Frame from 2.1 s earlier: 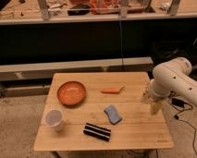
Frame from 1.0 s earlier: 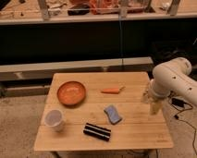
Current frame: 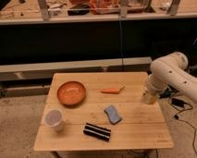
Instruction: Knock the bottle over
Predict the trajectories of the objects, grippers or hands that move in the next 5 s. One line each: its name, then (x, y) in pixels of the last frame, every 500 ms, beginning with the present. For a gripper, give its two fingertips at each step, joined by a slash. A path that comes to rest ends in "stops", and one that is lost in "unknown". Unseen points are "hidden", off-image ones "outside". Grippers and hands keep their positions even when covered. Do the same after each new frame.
robot's right gripper: (149, 104)/(145, 88) (145, 94)/(143, 89) (143, 89)/(143, 87) (147, 89)/(145, 84) (149, 91)/(146, 78) (148, 86)/(147, 81) (148, 86)/(146, 79) (148, 87)/(146, 74) (150, 88)/(148, 70) (150, 87)/(149, 69) (151, 86)/(150, 68)

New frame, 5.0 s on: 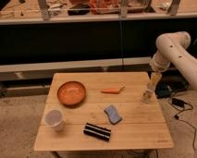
robot's right gripper: (151, 86)/(150, 68) (152, 86)/(151, 68) (153, 85)/(152, 67) (154, 84)/(152, 67) (154, 83)/(152, 66) stops

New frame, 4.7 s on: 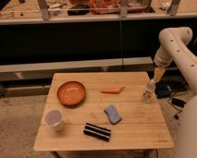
robot's right gripper: (155, 82)/(154, 65) (154, 82)/(153, 65) (154, 81)/(153, 66) (154, 79)/(153, 67) (153, 78)/(152, 66) (153, 75)/(152, 69) (153, 74)/(152, 72) (153, 74)/(153, 73) (152, 75)/(152, 73) (152, 75)/(152, 74) (152, 76)/(152, 75)

